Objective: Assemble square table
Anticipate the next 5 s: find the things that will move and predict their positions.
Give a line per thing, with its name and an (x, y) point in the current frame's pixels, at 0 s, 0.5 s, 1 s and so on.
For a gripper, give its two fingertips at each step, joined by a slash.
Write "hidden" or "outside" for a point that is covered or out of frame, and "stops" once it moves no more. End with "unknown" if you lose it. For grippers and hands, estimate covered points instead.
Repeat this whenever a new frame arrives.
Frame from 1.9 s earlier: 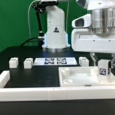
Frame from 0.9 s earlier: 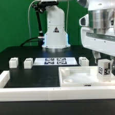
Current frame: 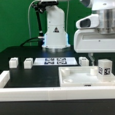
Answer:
gripper: (97, 66)/outside (96, 67)/outside (100, 67)/(110, 65) (100, 67)/(109, 66) (99, 66)/(109, 66) (101, 66)/(109, 67) (102, 65)/(108, 68) (103, 65)/(107, 68) (98, 64)/(114, 69) (97, 65)/outside (96, 67)/outside

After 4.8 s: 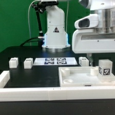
white square tabletop: (86, 77) (86, 77) (86, 77) (86, 77) (83, 77) (81, 77) (78, 77) stops
white table leg: (105, 72) (105, 72) (105, 72) (104, 71) (101, 72) (99, 72) (96, 72) stops
gripper: (96, 66)/outside (96, 67)/outside (100, 67)/(110, 66) (100, 66)/(110, 66) (94, 67)/(103, 68) (89, 67)/(103, 69) (87, 61)/(109, 62) (87, 62)/(109, 63) (86, 61)/(107, 60) (82, 60)/(103, 60) (81, 60)/(100, 59)

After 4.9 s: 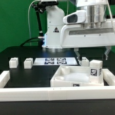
gripper: (82, 60)/(102, 59) (80, 59)/(98, 58) (78, 60)/(95, 59) (81, 58)/(97, 57) (80, 58)/(95, 57) (79, 58)/(93, 57) (79, 57)/(94, 56) (77, 58)/(92, 57) (77, 60)/(91, 59) (77, 62)/(91, 61) (80, 62)/(86, 62)

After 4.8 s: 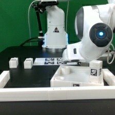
white table leg: (84, 62) (84, 62) (82, 53) (82, 50) (81, 49) (79, 50) (77, 50) (74, 49) (69, 53) (65, 56) (63, 56)
gripper: (79, 62)/(88, 62) (80, 62)/(86, 62) (79, 51)/(85, 51) (79, 51)/(85, 50) (76, 49)/(84, 48) (76, 49)/(83, 49) (72, 50)/(80, 49) (70, 48)/(78, 47) (64, 53)/(72, 53) (62, 55)/(70, 55) (58, 54)/(66, 54)

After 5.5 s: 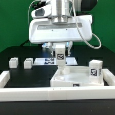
white table leg: (61, 57) (60, 59) (60, 61) (60, 63) (60, 65) (60, 67) (62, 68) stops
gripper: (56, 56)/(65, 56) (54, 60)/(63, 60) (55, 61)/(64, 61) (54, 63)/(64, 63) (55, 65)/(64, 66) (55, 66)/(64, 67) (50, 66)/(69, 67) (50, 66)/(70, 67) (49, 61)/(70, 61) (51, 63)/(71, 63) (51, 66)/(72, 64)

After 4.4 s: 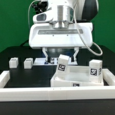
white square tabletop: (78, 76) (78, 76) (78, 76) (79, 76) (79, 76) (80, 76) (84, 75) (85, 75) stops
white table leg: (95, 72) (95, 72) (95, 72) (96, 72) (97, 71) (98, 71) (102, 70) (103, 70) stops
white table leg: (62, 68) (62, 68) (62, 68) (62, 68) (61, 68) (62, 68) (66, 68) (67, 68) stops
gripper: (50, 61)/(70, 61) (52, 65)/(73, 64) (50, 66)/(71, 64) (56, 66)/(65, 65) (56, 66)/(65, 65) (57, 65)/(65, 66) (62, 65)/(69, 66) (64, 65)/(68, 67) (63, 64)/(72, 68) (60, 65)/(76, 67) (58, 65)/(79, 65)

